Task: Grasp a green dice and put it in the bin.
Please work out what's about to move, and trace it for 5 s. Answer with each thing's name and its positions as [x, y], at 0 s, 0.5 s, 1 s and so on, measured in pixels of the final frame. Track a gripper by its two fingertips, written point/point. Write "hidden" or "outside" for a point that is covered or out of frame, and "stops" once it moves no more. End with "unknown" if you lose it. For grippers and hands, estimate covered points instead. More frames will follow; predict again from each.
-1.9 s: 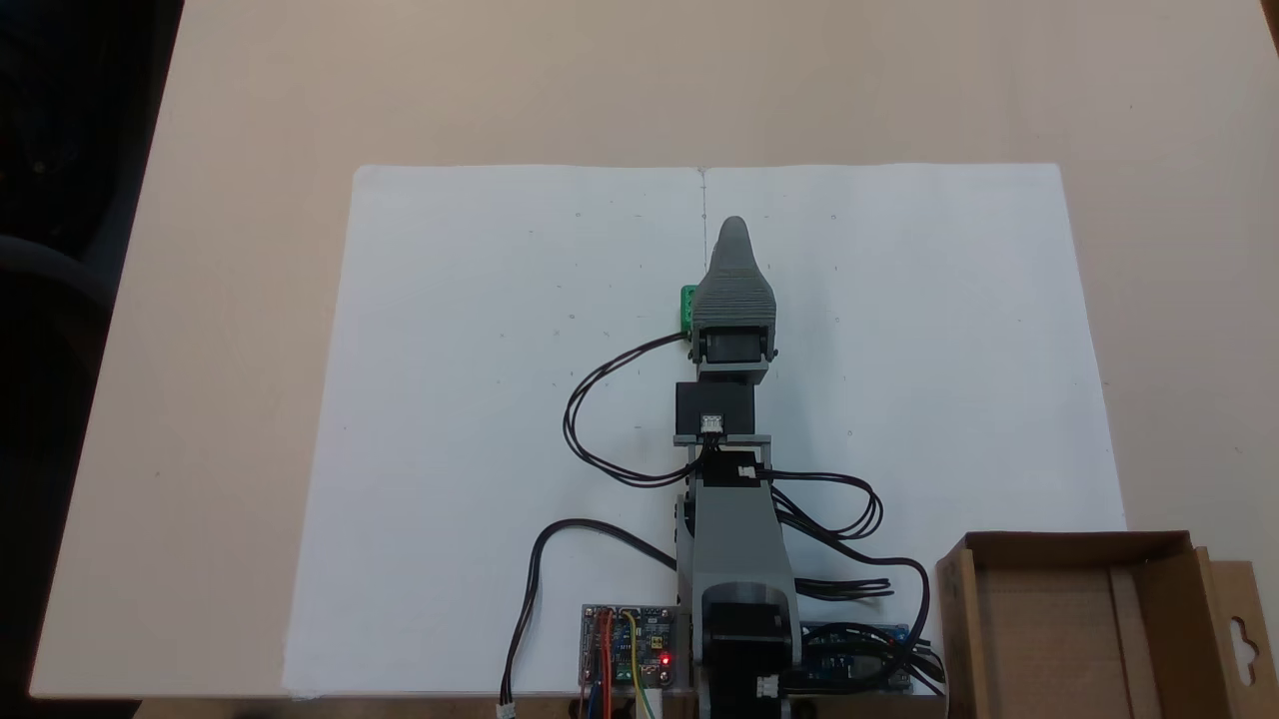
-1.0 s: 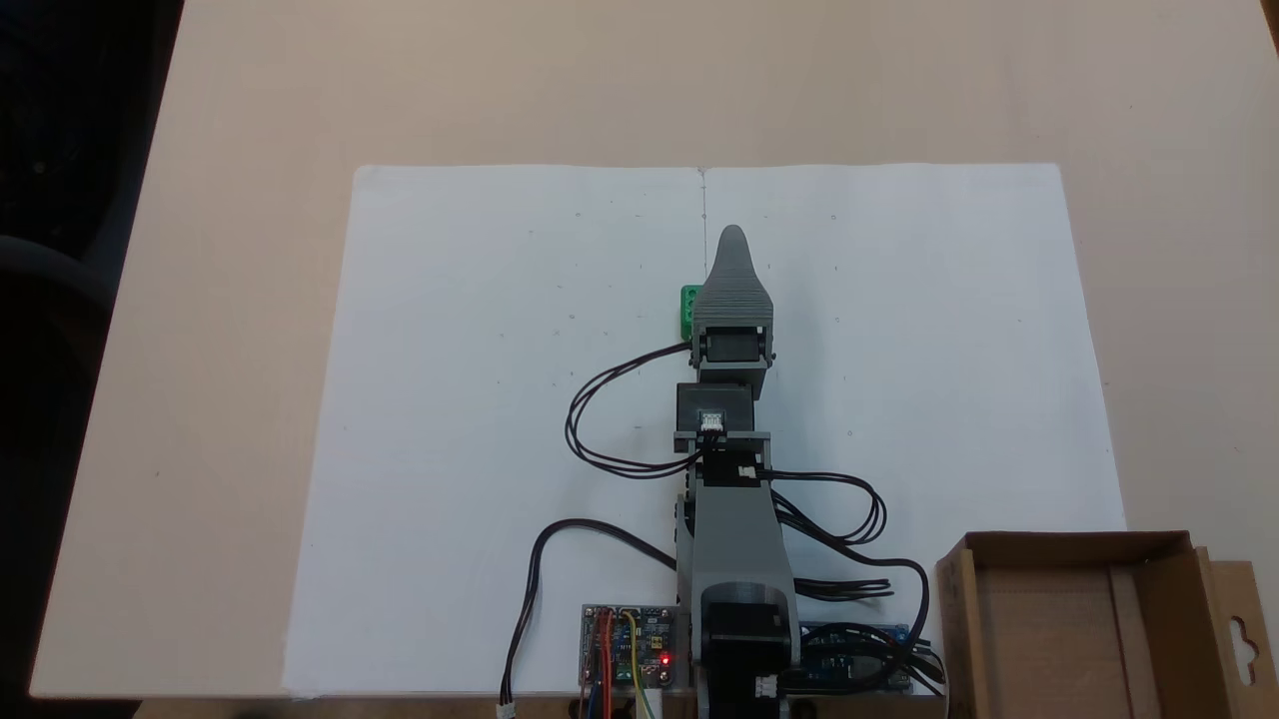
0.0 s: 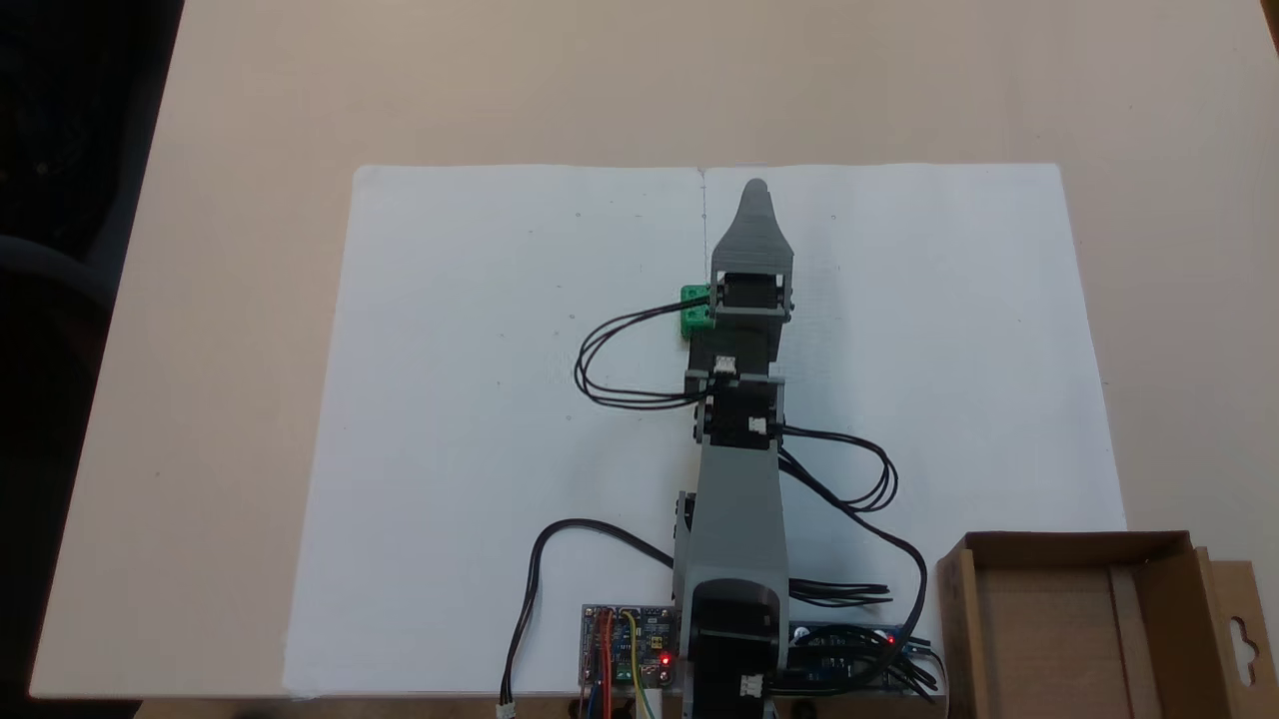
gripper: [761, 176]/[752, 220] [762, 172]/[752, 240] [734, 241]/[729, 309] [724, 244]/[722, 309] [719, 254]/[717, 317] [711, 264]/[707, 324] [707, 262]/[701, 321] [706, 266]/[700, 324] [706, 271]/[700, 328] [708, 280]/[702, 335] [710, 293]/[705, 335]

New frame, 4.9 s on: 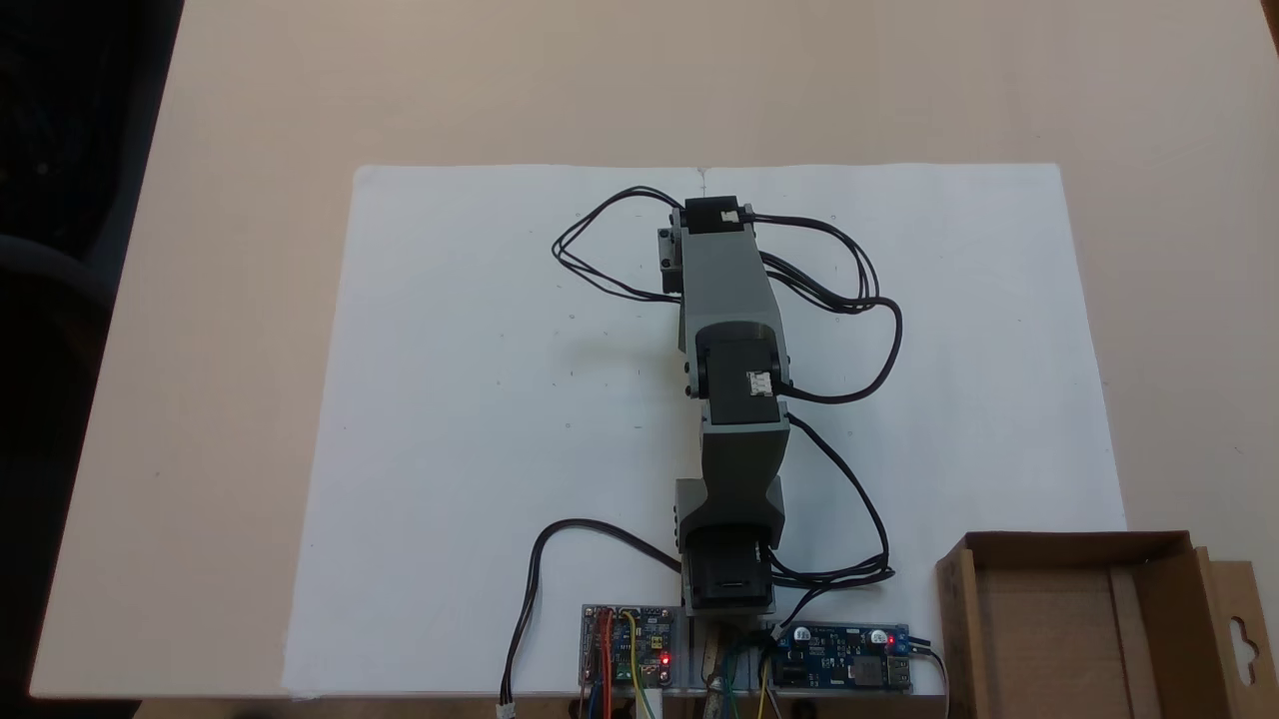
green dice: hidden hidden hidden hidden hidden hidden [1137, 635] [1089, 683] [1077, 694] stops
gripper: [709, 291]/[704, 335] [712, 302]/[707, 333] [748, 259]/[740, 290] [931, 224]/[906, 253] [1210, 394]/[1165, 409] [1242, 570]/[1192, 573] [1201, 624]/[1129, 624] [1220, 599]/[1134, 603] [1260, 262]/[1185, 307] [944, 15]/[911, 88] [777, 41]/[765, 110]

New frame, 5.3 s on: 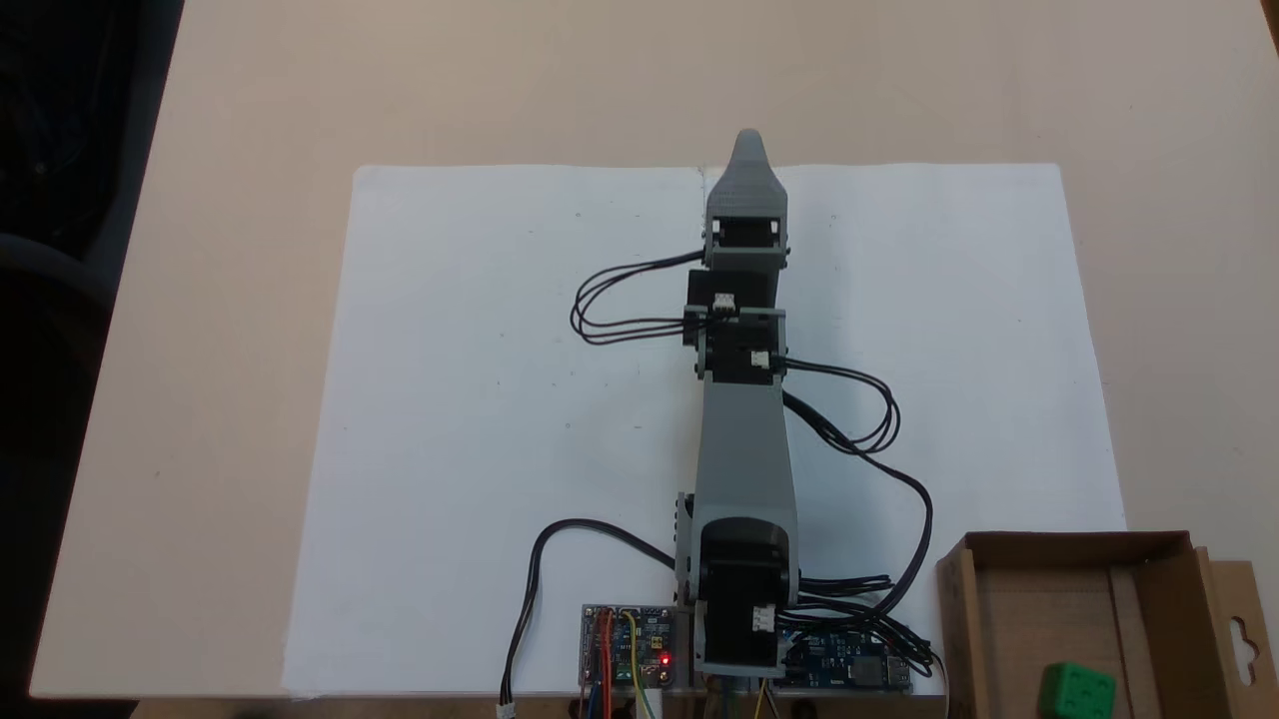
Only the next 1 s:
gripper: [752, 128]/[743, 188] [735, 229]/[728, 272] [737, 229]/[730, 253]

